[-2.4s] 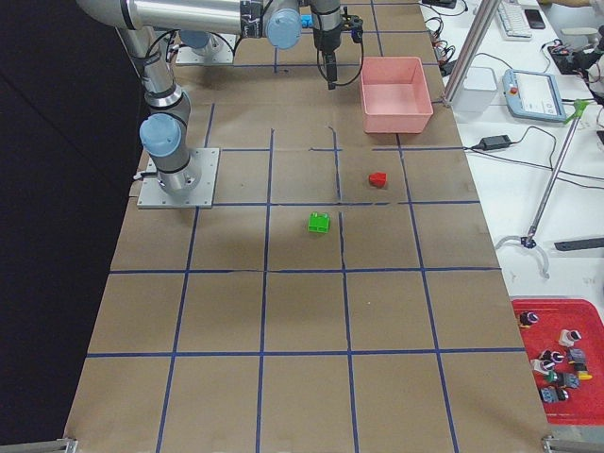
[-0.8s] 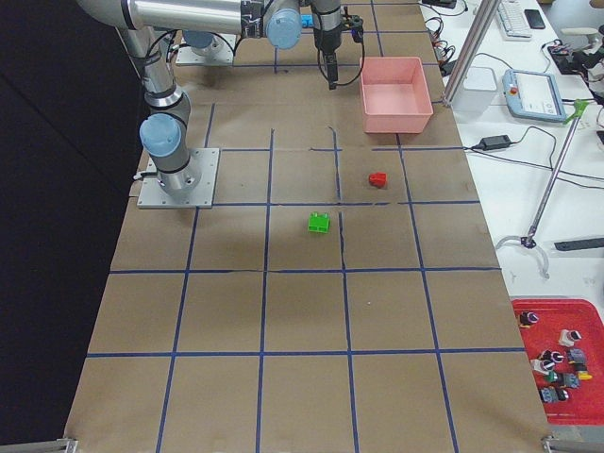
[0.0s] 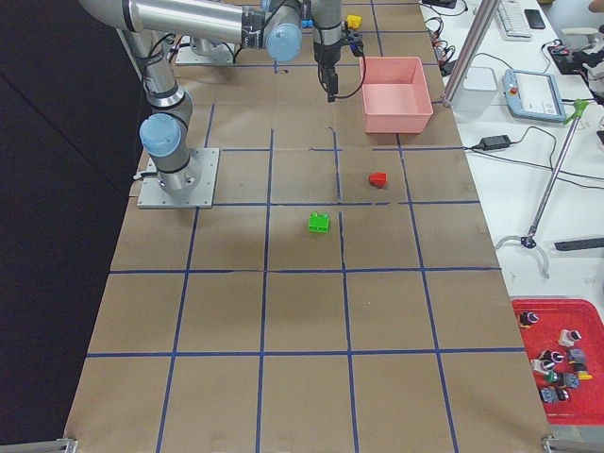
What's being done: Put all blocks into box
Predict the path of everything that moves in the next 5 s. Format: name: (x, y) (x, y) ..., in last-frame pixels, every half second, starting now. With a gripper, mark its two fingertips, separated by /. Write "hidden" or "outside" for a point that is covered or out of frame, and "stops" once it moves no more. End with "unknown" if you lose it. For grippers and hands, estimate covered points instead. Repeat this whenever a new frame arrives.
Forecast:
green block: (319, 223) (319, 223) (319, 223) (319, 223) (319, 223) (319, 223) (320, 225) (337, 208) (359, 175) (390, 105) (392, 97)
robot's left gripper: outside outside outside/(325, 2) (325, 11)/(327, 20) (319, 21)/(320, 31) (316, 24)/(318, 32) (316, 25)/(317, 32) (319, 17)/(320, 23) outside outside (379, 2)/(383, 7)
robot's right gripper: (326, 86)/(332, 103) (322, 132)/(325, 152) (314, 169)/(316, 190) (311, 194)/(309, 216) (318, 207)/(318, 229) (320, 212)/(319, 234) (318, 215)/(318, 235) (324, 217)/(324, 232) (357, 169)/(363, 182) (388, 101)/(401, 107) (401, 70)/(414, 75)

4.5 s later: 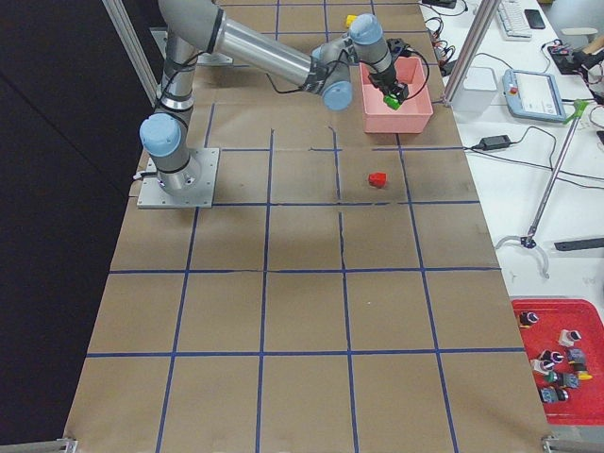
red block: (377, 179) (377, 179) (377, 179) (377, 179) (377, 179) (377, 179) (377, 179) (377, 179) (377, 179) (378, 181) (385, 163)
blue block: hidden hidden hidden hidden (391, 66) (390, 72) (390, 78) stops
robot's left gripper: outside (381, 3)/(385, 9) (397, 19)/(403, 25) (396, 41)/(404, 48) (397, 67)/(405, 75) (402, 50)/(411, 61) (398, 4)/(404, 15) outside outside outside/(364, 1) (365, 12)/(359, 21)
robot's right gripper: (390, 97)/(403, 103) (400, 70)/(414, 74) (391, 70)/(410, 79) (381, 88)/(399, 102) (361, 147)/(370, 167) (366, 159)/(369, 180) (373, 163)/(376, 184) (374, 170)/(376, 189) (375, 173)/(378, 192) (376, 181)/(376, 189) (378, 181)/(379, 189)

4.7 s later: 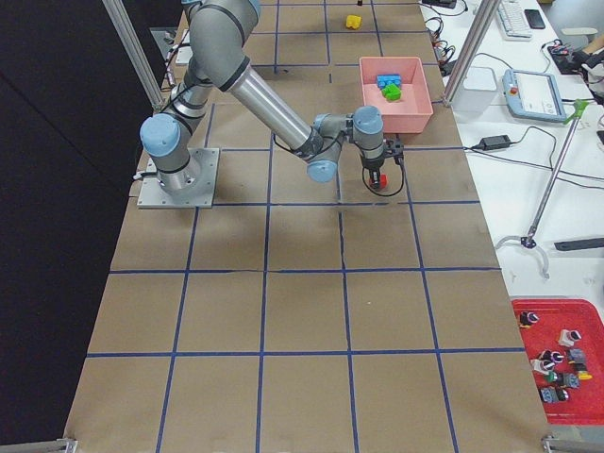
red block: (378, 181) (390, 150) (401, 119) (407, 97) (401, 97) (396, 96) (385, 110) stops
yellow block: (353, 22) hidden hidden hidden hidden hidden hidden hidden (396, 69) (401, 75) (408, 85)
robot's left gripper: (369, 2)/(362, 11) (363, 18)/(357, 27) (360, 23)/(355, 31) (359, 24)/(354, 30) (362, 8)/(359, 14) outside outside (396, 14)/(402, 20) (401, 55)/(407, 61) (399, 77)/(404, 85) (401, 47)/(409, 58)
robot's right gripper: (375, 181)/(376, 189) (382, 181)/(384, 188) (398, 150)/(403, 156) (408, 91)/(415, 94) (402, 78)/(410, 81) (398, 67)/(408, 71) (395, 59)/(414, 65) (372, 57)/(390, 67) (303, 53)/(311, 70) (274, 71)/(276, 89) (279, 71)/(280, 89)

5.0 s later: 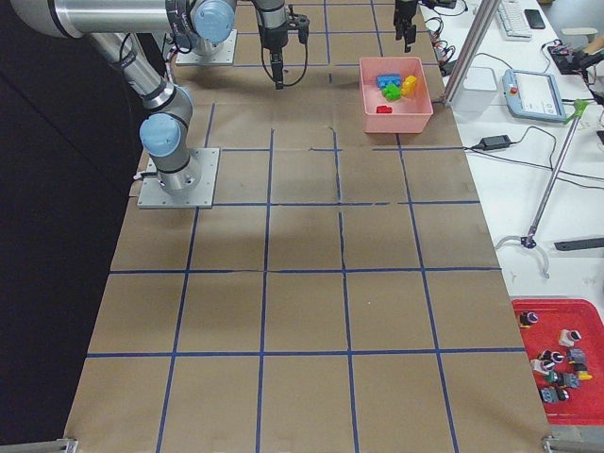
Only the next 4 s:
robot's left gripper: (400, 43)/(408, 54) (379, 5)/(383, 16) outside/(351, 2) outside stops
robot's right gripper: (280, 70)/(280, 89) (282, 70)/(282, 88) (286, 68)/(287, 87) (290, 67)/(291, 85) (292, 66)/(294, 84) (308, 59)/(310, 77) (310, 60)/(312, 79) stops

